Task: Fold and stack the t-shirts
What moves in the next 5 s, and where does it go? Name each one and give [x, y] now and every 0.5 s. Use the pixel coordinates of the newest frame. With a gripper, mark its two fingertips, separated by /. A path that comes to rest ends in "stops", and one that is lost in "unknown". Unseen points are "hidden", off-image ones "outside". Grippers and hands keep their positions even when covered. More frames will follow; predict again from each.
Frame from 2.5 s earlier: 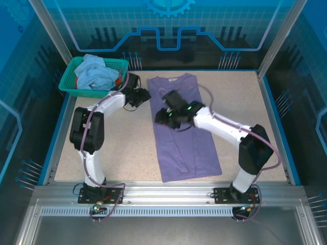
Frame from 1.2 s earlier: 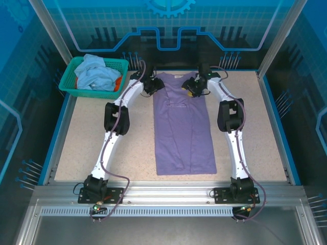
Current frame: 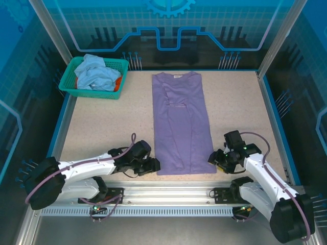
purple t-shirt: [182, 125] [182, 125] [182, 125] [182, 125] [182, 125] [182, 125] [182, 125] [182, 125] [181, 125] [176, 127] [175, 128]
robot's left gripper: [151, 171]/[159, 169] [156, 171]/[162, 168] [156, 173]/[161, 171] [157, 173]/[160, 171] [157, 172]/[160, 171] [157, 172]/[160, 171] [156, 171]/[159, 170] [157, 170]/[160, 170] [157, 168]/[157, 168] [147, 172]/[147, 172] [143, 173]/[143, 172]
robot's right gripper: [210, 162]/[218, 167] [210, 167]/[218, 172] [214, 168]/[220, 175] [216, 171]/[220, 175] [215, 171]/[220, 174] [214, 167]/[218, 171] [213, 166]/[218, 170] [213, 168]/[217, 171] [213, 169]/[213, 169] [205, 172]/[205, 172] [202, 172]/[203, 172]

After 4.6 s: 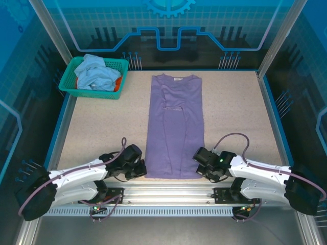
purple t-shirt: [175, 128] [175, 128] [175, 113] [175, 109] [175, 109] [175, 108] [175, 107] [175, 108] [174, 112] [170, 120] [166, 128]
robot's left gripper: [145, 173]/[145, 172] [144, 168]/[144, 168] [151, 128]/[151, 128] [151, 112]/[151, 112] [152, 110]/[153, 110] [150, 109]/[150, 109] [142, 107]/[149, 101] [160, 123]/[164, 121] [153, 137]/[158, 135] [144, 155]/[149, 153] [136, 151]/[141, 149]
robot's right gripper: [204, 173]/[204, 173] [202, 168]/[202, 168] [200, 131]/[201, 132] [197, 116]/[197, 117] [199, 115]/[199, 115] [201, 112]/[202, 113] [206, 106]/[212, 112] [189, 129]/[191, 130] [192, 139]/[193, 140] [185, 156]/[187, 157] [195, 148]/[195, 148]

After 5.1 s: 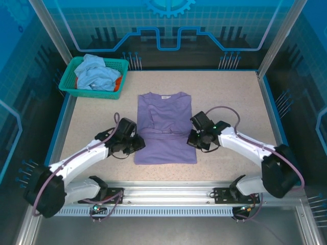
robot's left gripper: [140, 147]/[143, 145] [145, 142]/[151, 139] [146, 132]/[153, 129] [144, 122]/[150, 119] [166, 127]/[171, 125] [158, 126]/[166, 123] [148, 122]/[155, 119] [141, 152]/[149, 148] [154, 154]/[155, 154] [148, 161]/[151, 161] [134, 164]/[143, 161]
robot's right gripper: [192, 144]/[192, 144] [187, 139]/[187, 140] [187, 132]/[187, 132] [190, 124]/[190, 124] [185, 130]/[185, 130] [188, 129]/[188, 130] [181, 132]/[185, 134] [187, 144]/[192, 147] [182, 156]/[182, 156] [174, 160]/[174, 160] [180, 158]/[187, 161]

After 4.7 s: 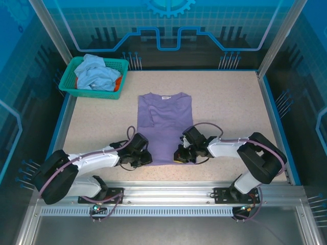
purple t-shirt: [166, 130] [164, 131] [164, 131] [164, 131] [164, 133] [164, 137] [165, 136] [166, 127] [166, 122] [166, 116] [167, 118]
robot's left gripper: [146, 162]/[149, 161] [129, 166]/[139, 163] [129, 166]/[135, 163] [132, 165]/[135, 163] [134, 162]/[135, 162] [133, 173]/[133, 173] [134, 168]/[134, 168] [140, 137]/[140, 136] [142, 108]/[142, 108] [136, 99]/[141, 92] [146, 102]/[152, 97]
robot's right gripper: [175, 160]/[175, 160] [188, 153]/[197, 157] [191, 164]/[198, 167] [191, 165]/[195, 166] [190, 164]/[190, 164] [192, 175]/[192, 175] [196, 165]/[197, 165] [196, 141]/[196, 141] [191, 110]/[191, 110] [191, 92]/[196, 97] [184, 105]/[187, 108]

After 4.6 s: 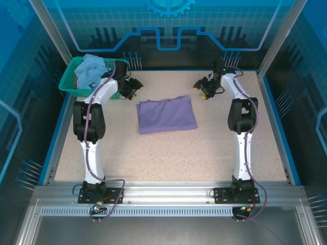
purple t-shirt: [167, 115] [167, 119] [167, 123] [169, 139] [169, 139] [169, 139] [169, 139] [169, 139] [169, 138] stops
robot's left gripper: [136, 95]/[141, 89] [155, 109]/[160, 105] [151, 134]/[157, 132] [139, 141]/[147, 138] [144, 117]/[152, 114] [146, 115]/[155, 112] [146, 117]/[155, 115] [145, 119]/[154, 117] [147, 121]/[151, 120] [146, 120]/[146, 120] [142, 117]/[142, 117]
robot's right gripper: [194, 90]/[199, 96] [180, 112]/[181, 113] [179, 135]/[180, 136] [185, 140]/[194, 144] [196, 123]/[204, 126] [194, 122]/[201, 124] [195, 123]/[200, 124] [194, 123]/[199, 124] [195, 123]/[198, 125] [197, 123]/[197, 123] [197, 119]/[198, 119]

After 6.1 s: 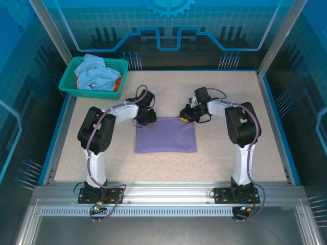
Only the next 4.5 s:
robot's left gripper: [150, 122]/[153, 121] [136, 113]/[147, 108] [157, 146]/[161, 145] [142, 148]/[147, 146] [179, 148]/[181, 147] [158, 152]/[162, 150] [131, 151]/[136, 147] [132, 143]/[144, 139] [131, 146]/[144, 143] [130, 146]/[143, 143]
robot's right gripper: [180, 118]/[182, 119] [186, 113]/[190, 116] [172, 147]/[174, 148] [181, 146]/[184, 147] [188, 147]/[190, 148] [190, 148]/[191, 149] [192, 145]/[197, 148] [175, 130]/[185, 131] [171, 130]/[184, 129] [169, 133]/[185, 132]

